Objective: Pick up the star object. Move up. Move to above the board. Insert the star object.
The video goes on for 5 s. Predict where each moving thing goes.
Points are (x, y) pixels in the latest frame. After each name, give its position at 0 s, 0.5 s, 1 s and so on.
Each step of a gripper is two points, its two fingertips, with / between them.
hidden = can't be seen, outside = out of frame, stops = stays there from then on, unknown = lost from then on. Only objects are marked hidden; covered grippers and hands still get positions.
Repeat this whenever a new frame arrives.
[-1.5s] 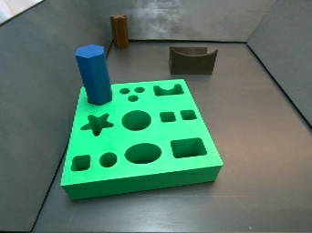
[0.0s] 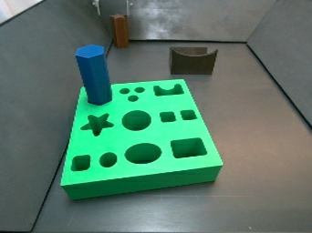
brown star peg: (120, 31) (120, 31) (118, 31) (117, 31) (117, 31) (117, 26) (117, 17) (118, 5) hidden hidden hidden
gripper: (127, 15)/(103, 15) (129, 17)/(104, 18) (129, 21)/(105, 21) (122, 22)/(111, 22) (123, 21)/(112, 21) (123, 15)/(112, 16) (122, 6)/(111, 7) outside outside outside outside

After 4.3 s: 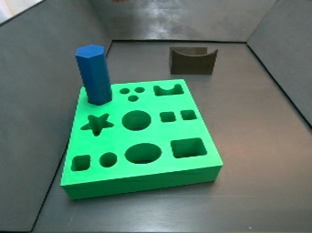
brown star peg: hidden hidden hidden hidden hidden hidden (121, 23) (109, 59) (104, 86) (97, 95) (92, 99)
gripper: outside outside outside outside outside outside outside (122, 42)/(96, 40) (121, 80)/(102, 73) (110, 87)/(94, 77) (105, 90)/(94, 78)

